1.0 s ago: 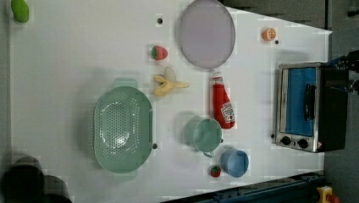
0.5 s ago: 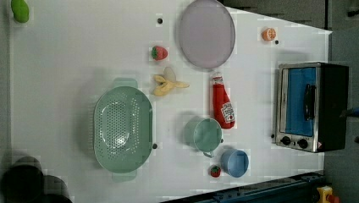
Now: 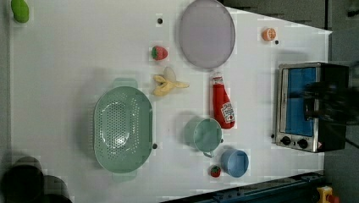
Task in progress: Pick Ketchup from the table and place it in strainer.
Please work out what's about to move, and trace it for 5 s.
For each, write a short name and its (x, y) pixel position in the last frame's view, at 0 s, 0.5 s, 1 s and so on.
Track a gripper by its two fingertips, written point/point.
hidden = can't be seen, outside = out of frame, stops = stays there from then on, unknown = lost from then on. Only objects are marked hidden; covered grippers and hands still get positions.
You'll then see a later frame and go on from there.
red ketchup bottle: (223, 103) (223, 103) (223, 103) (223, 103) (222, 103) (232, 105) (270, 91) (222, 100) (157, 129) (131, 134) (121, 134)
black robot gripper: (288, 95)/(306, 114) (242, 107)/(262, 114) (230, 104)/(249, 104) (219, 107)/(238, 106) (210, 112)/(228, 110) (221, 114)/(238, 112) (256, 102)/(276, 103) (206, 111)/(228, 114) (141, 141)/(163, 143) (115, 146)/(136, 147) (118, 135)/(141, 136)

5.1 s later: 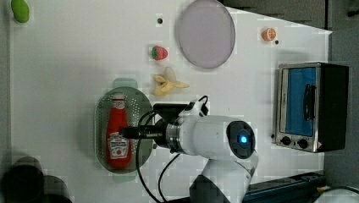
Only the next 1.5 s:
black robot gripper: (119, 132)/(143, 133) (170, 120)/(196, 125) (260, 83)/(282, 102) (319, 83)/(330, 109)

